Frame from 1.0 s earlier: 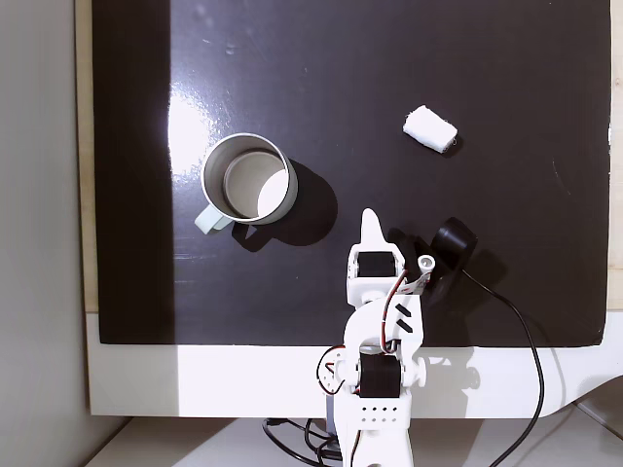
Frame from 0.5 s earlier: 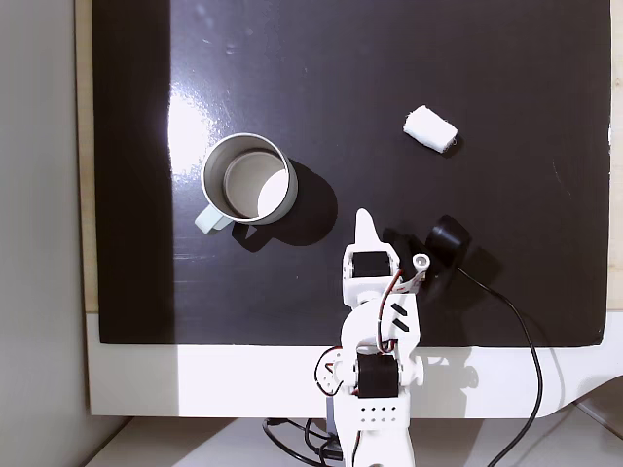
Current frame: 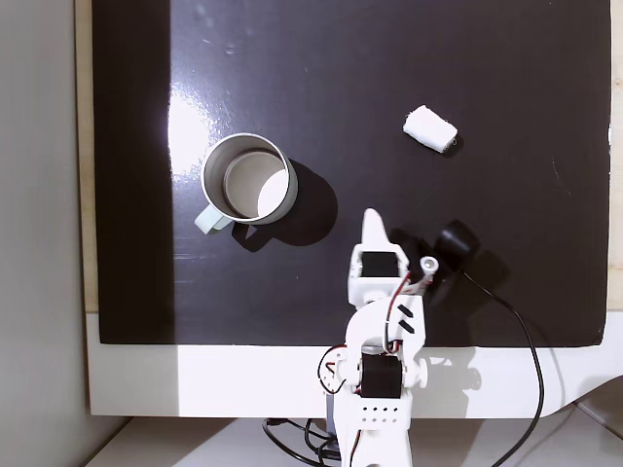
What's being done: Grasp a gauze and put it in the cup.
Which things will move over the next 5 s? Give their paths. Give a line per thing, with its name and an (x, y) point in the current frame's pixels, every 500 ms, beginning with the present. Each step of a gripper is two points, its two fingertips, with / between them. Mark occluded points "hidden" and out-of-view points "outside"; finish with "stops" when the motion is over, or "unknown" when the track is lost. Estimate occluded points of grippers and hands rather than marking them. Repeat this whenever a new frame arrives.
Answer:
white gauze roll: (430, 129) (430, 129) (430, 129) (430, 129) (430, 129) (430, 129) (430, 129) (422, 125) (364, 121) (260, 150) hidden
gripper: (376, 211)/(376, 211) (382, 204)/(382, 204) (394, 163)/(417, 130) (416, 161)/(446, 128) (412, 153)/(440, 122) (417, 148)/(443, 121) (424, 146)/(429, 140) (430, 136)/(436, 130) (379, 125)/(384, 117) (257, 159)/(257, 150) (245, 183)/(244, 174)

